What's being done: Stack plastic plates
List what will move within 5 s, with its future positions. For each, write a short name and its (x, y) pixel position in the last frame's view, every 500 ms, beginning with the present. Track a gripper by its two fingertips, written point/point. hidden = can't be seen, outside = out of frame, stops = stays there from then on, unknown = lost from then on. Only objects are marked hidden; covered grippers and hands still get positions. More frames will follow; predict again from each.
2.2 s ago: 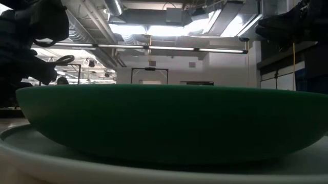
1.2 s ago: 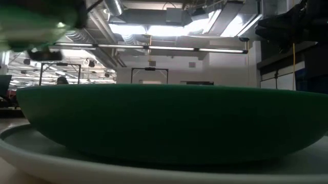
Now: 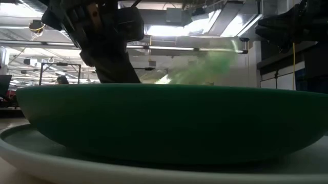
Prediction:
robot's left gripper: (139, 87)/(139, 86) (145, 87)/(141, 81) (146, 54)/(138, 49) (137, 43)/(133, 39) (136, 56)/(133, 53) (139, 43)/(137, 39) (138, 47)/(135, 44) (129, 53)/(127, 50) (127, 52)/(123, 48) (127, 53)/(123, 49) (127, 59)/(123, 55)
robot's right gripper: (257, 21)/(255, 30) (254, 28)/(252, 36) (239, 64)/(241, 64) (234, 101)/(239, 98) (230, 115)/(236, 112) (233, 121)/(236, 120) (234, 120)/(234, 120) (229, 118)/(229, 118) (211, 110)/(211, 110) (195, 95)/(195, 95) (192, 92)/(192, 92)

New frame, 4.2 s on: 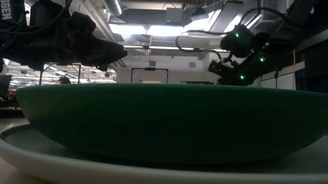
translucent orange plate: hidden hidden hidden (175, 71) (177, 59) (180, 47) (181, 39) (179, 42) (175, 50) hidden hidden
robot's left gripper: (126, 52)/(123, 48) (126, 58)/(123, 54) (127, 59)/(123, 55) (126, 59)/(122, 54) (123, 55)/(120, 50) (124, 54)/(121, 49) (124, 53)/(121, 48) (124, 54)/(121, 49) (124, 54)/(121, 50) (124, 55)/(121, 50) (122, 54)/(118, 49)
robot's right gripper: (204, 104)/(204, 104) (198, 97)/(198, 97) (185, 82)/(185, 82) (184, 49)/(184, 49) (205, 18)/(205, 18) (209, 1)/(209, 1) outside outside (200, 4)/(200, 4) outside/(193, 12) (231, 27)/(222, 41)

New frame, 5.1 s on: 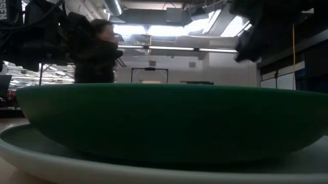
translucent yellow-green plate: hidden hidden hidden hidden hidden (212, 60) (188, 52) hidden hidden hidden hidden
robot's left gripper: (122, 52)/(117, 47) (125, 48)/(121, 44) (126, 49)/(122, 45) (128, 46)/(125, 41) (128, 48)/(124, 44) (124, 50)/(120, 45) (120, 47)/(113, 41) (116, 44)/(108, 37) (117, 45)/(110, 38) (115, 43)/(109, 36) (96, 45)/(92, 40)
robot's right gripper: (240, 42)/(233, 53) (298, 88)/(297, 92) (321, 95)/(316, 98) (319, 136)/(314, 131) (308, 128)/(307, 128) (246, 59)/(246, 60) (226, 7)/(226, 7) (218, 33)/(209, 44) (230, 15)/(218, 28) (230, 48)/(224, 55) (228, 51)/(223, 58)

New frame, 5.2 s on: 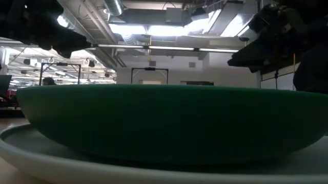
robot's left gripper: (91, 44)/(86, 40) (83, 45)/(81, 42) (80, 40)/(78, 38) (80, 37)/(78, 35) (80, 34)/(78, 32) (80, 31)/(78, 29) (80, 34)/(79, 34) stops
robot's right gripper: (229, 54)/(226, 59) (245, 48)/(245, 48) (254, 42)/(254, 42) (260, 44)/(260, 45) stops

